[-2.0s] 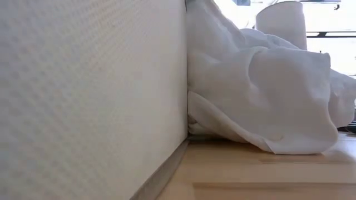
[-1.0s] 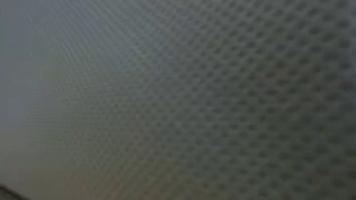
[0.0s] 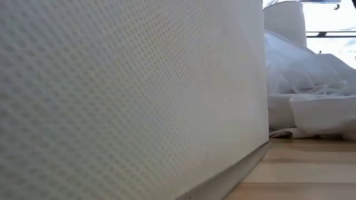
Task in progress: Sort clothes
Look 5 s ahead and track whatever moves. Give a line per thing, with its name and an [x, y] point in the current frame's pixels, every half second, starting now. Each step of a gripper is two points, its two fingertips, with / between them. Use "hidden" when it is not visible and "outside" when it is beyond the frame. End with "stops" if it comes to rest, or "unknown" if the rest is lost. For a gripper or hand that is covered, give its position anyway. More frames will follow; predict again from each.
white cloth: [295, 94] [296, 97] [297, 100] [298, 103] [306, 92] [300, 56] hidden hidden hidden hidden hidden
black robot gripper: outside outside outside [284, 83]/[314, 81] [323, 68]/[330, 67] outside outside outside outside outside outside

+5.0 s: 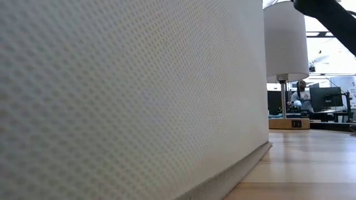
black robot gripper: outside outside outside [251, 42]/[258, 43] [239, 37]/[247, 40] outside outside outside outside outside [220, 36]/[228, 39]

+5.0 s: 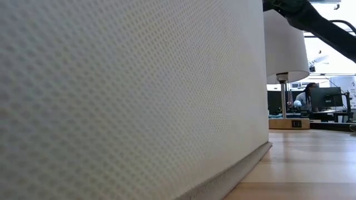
cream fabric bin: [131, 96] [131, 96] [131, 96] [131, 96] [131, 96] [131, 96] [131, 96] [131, 96] [124, 95] [107, 95] [89, 94]
black robot gripper: [220, 36]/[228, 39] [221, 32]/[230, 35] outside outside outside [245, 40]/[251, 43] [242, 33]/[248, 37] [238, 26]/[245, 30] [238, 23]/[244, 26] [243, 24]/[248, 27] [248, 24]/[251, 27]

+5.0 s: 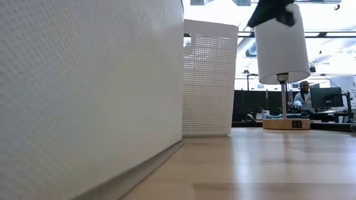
white perforated plastic basket: [186, 78] [186, 78] [186, 78] [186, 78] [183, 78] [178, 79] stops
black robot gripper: [248, 24]/[251, 27] [234, 24]/[238, 27] [216, 48]/[222, 51] [220, 58]/[226, 61] [217, 65]/[224, 68] [211, 64]/[218, 67] [199, 52]/[206, 55] [176, 36]/[184, 39] [174, 32]/[180, 38] [199, 22]/[201, 32] [224, 13]/[221, 27]

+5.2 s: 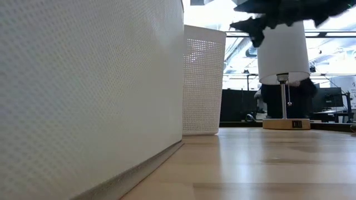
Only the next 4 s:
black robot gripper: [234, 9]/[230, 25] [251, 29]/[250, 36] [271, 75]/[273, 78] [284, 100]/[286, 103] [281, 67]/[281, 70] [279, 48]/[278, 52] stops

